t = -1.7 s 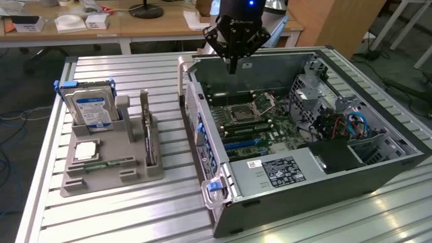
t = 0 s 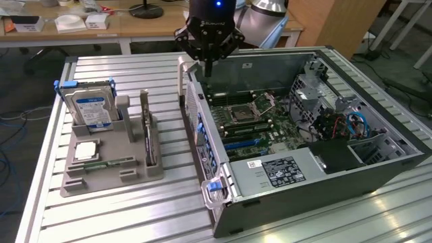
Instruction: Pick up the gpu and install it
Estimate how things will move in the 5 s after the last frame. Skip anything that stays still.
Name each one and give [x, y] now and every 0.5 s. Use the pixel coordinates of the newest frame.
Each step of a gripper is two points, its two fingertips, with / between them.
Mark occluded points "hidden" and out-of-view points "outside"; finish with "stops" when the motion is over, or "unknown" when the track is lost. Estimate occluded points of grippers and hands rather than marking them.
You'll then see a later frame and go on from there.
gripper: [206, 76]/[206, 76] [199, 77]/[198, 77] [190, 78]/[190, 78] [181, 80]/[181, 80] [173, 81]/[173, 81] [166, 82]/[166, 82] [161, 83]/[161, 83] [154, 84]/[154, 84] [147, 84]/[147, 84] [140, 85]/[140, 85] [139, 86]/[139, 86]

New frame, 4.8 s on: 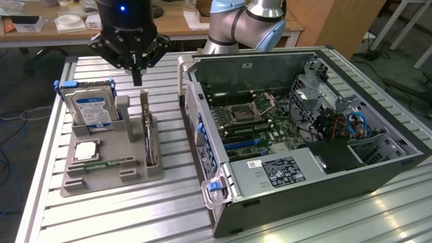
gripper: [139, 86]/[139, 86] [139, 86]/[138, 86] [139, 86]/[138, 86] [139, 86]/[138, 86] [144, 85]/[133, 86] [148, 85]/[128, 86] [147, 87]/[127, 88] [146, 87]/[126, 89] [147, 90]/[127, 91] [147, 93]/[127, 95] [148, 97]/[128, 98]

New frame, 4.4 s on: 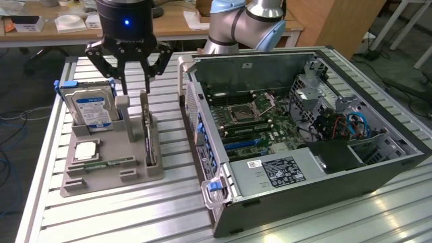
gripper: [147, 93]/[127, 94] [148, 96]/[128, 98] [148, 100]/[129, 101] [149, 103]/[130, 105] [149, 106]/[130, 108] [150, 111]/[131, 113] [150, 113]/[132, 115] [152, 115]/[133, 118] [153, 117]/[135, 120] [154, 120]/[136, 123] [154, 123]/[137, 126]

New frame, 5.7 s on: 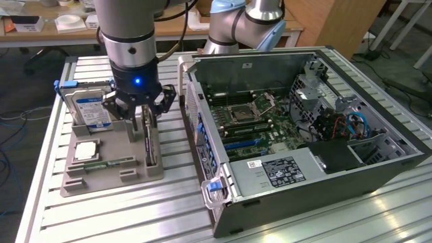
gripper: [155, 127]/[137, 130] [155, 129]/[138, 132] [156, 132]/[139, 135] [156, 134]/[139, 137] [156, 136]/[140, 139] [156, 136]/[140, 139] [156, 137]/[140, 139] [156, 137]/[140, 139] [153, 137]/[143, 139] stops

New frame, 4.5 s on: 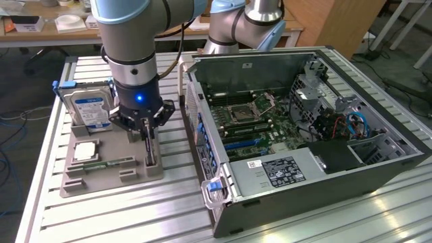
graphics card with metal bracket: [148, 133] [148, 133] [148, 133] [148, 132] [147, 131] [147, 130] [147, 129] [147, 128] [147, 127] [147, 125] [146, 122]
gripper: [152, 138]/[145, 139] [152, 138]/[145, 139] [152, 138]/[145, 139] [152, 138]/[145, 139] [152, 137]/[145, 138] [151, 135]/[144, 136] [151, 134]/[144, 135] [151, 133]/[144, 135] [151, 132]/[144, 133] [151, 130]/[143, 131] [150, 126]/[142, 128]

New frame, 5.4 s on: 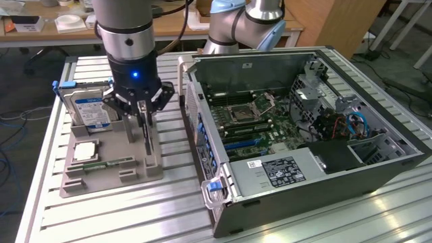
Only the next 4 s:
graphics card with metal bracket: [146, 120] [145, 118] [145, 116] [144, 113] [144, 111] [143, 108] [143, 105] [142, 102] [142, 100]
gripper: [150, 124]/[142, 125] [149, 122]/[142, 123] [149, 120]/[141, 121] [149, 118]/[141, 119] [148, 115]/[140, 116] [148, 112]/[140, 113] [147, 110]/[139, 111] [147, 107]/[139, 108] [147, 104]/[138, 106]

